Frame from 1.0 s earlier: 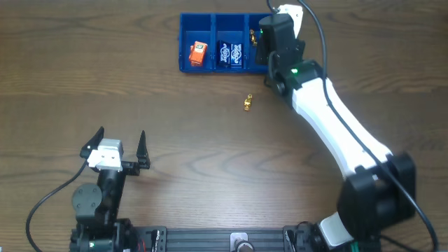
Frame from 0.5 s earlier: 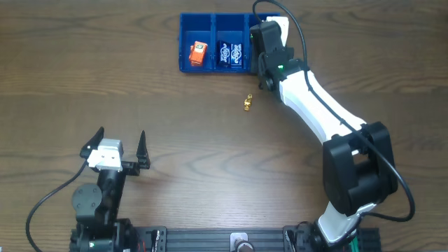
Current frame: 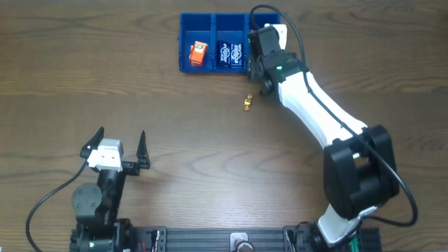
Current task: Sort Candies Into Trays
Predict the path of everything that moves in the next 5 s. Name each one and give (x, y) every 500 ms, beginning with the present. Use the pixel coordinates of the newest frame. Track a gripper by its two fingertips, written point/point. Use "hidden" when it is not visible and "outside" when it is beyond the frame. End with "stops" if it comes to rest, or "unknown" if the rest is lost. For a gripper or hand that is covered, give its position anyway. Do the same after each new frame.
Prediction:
gold-wrapped candy: (248, 102) hidden hidden hidden hidden hidden hidden hidden hidden hidden (260, 57)
robot's right gripper: (258, 57)/(283, 58) (232, 92)/(257, 93) (237, 97)/(260, 99) (242, 98)/(253, 99) (246, 95)/(250, 95) (275, 31)/(280, 32) (271, 40)/(276, 40) (258, 36)/(286, 39) (265, 35)/(304, 37) (340, 79)/(387, 89) (331, 115)/(372, 121)

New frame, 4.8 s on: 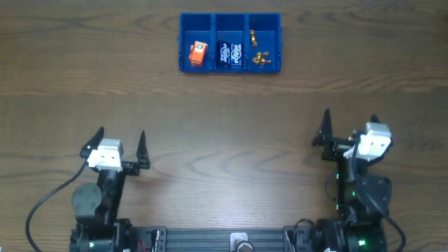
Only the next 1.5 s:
robot's right gripper: (331, 107)/(373, 113) (320, 121)/(359, 124) (310, 126)/(349, 126) (307, 127)/(345, 125)

